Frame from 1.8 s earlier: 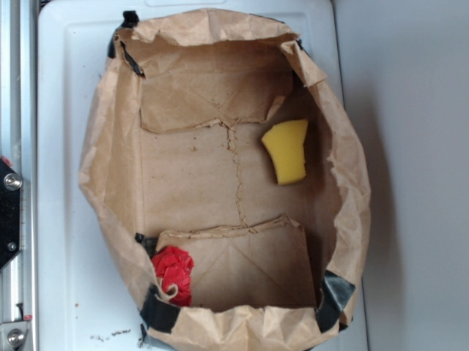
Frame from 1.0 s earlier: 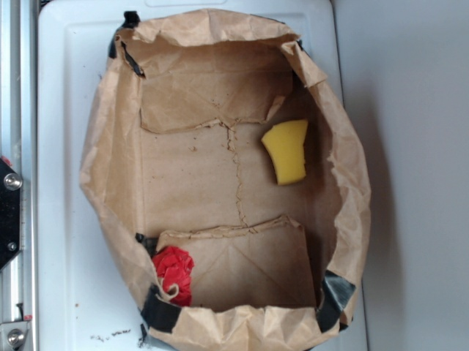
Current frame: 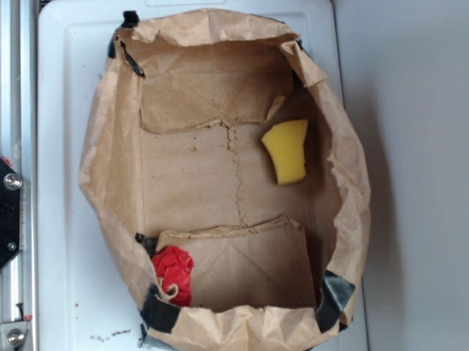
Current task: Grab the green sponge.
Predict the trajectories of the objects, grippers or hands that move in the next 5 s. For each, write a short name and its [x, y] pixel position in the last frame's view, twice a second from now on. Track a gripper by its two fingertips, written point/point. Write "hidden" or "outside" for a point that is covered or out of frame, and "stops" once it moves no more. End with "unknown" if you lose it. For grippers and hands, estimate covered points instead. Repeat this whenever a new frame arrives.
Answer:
black robot gripper: outside outside outside [114, 252]/[121, 336] [139, 226]/[144, 315] [170, 194]/[173, 289] [202, 161]/[202, 263] [206, 153]/[217, 250] [211, 146]/[232, 236] [194, 139]/[224, 223] [194, 140]/[224, 223]

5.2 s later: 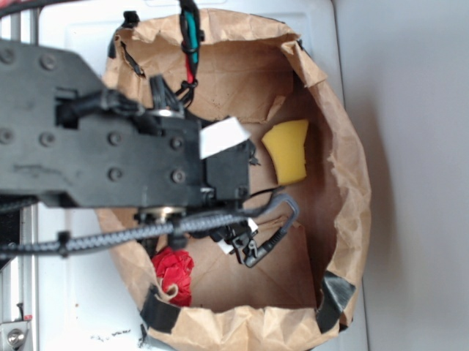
black robot gripper: [194, 140]/[224, 223] [231, 133]/[260, 211] [224, 124]/[256, 197] [241, 120]/[274, 191] [256, 117]/[287, 186] [272, 117]/[301, 183] [297, 118]/[319, 181] [293, 122]/[313, 184] [288, 125]/[305, 182] [283, 135]/[296, 170] [286, 142]/[298, 171]

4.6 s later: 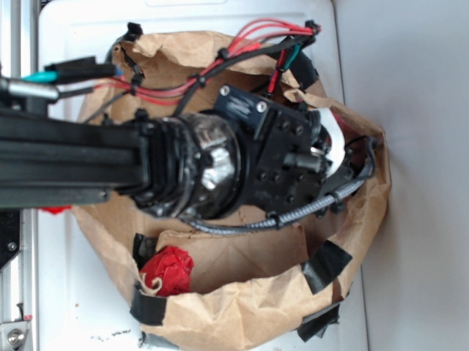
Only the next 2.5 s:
black robot gripper: [282, 137]/[295, 167] [287, 143]/[299, 172] [291, 148]/[303, 177] [276, 137]/[287, 166] [246, 114]/[258, 144] [217, 92]/[229, 121]

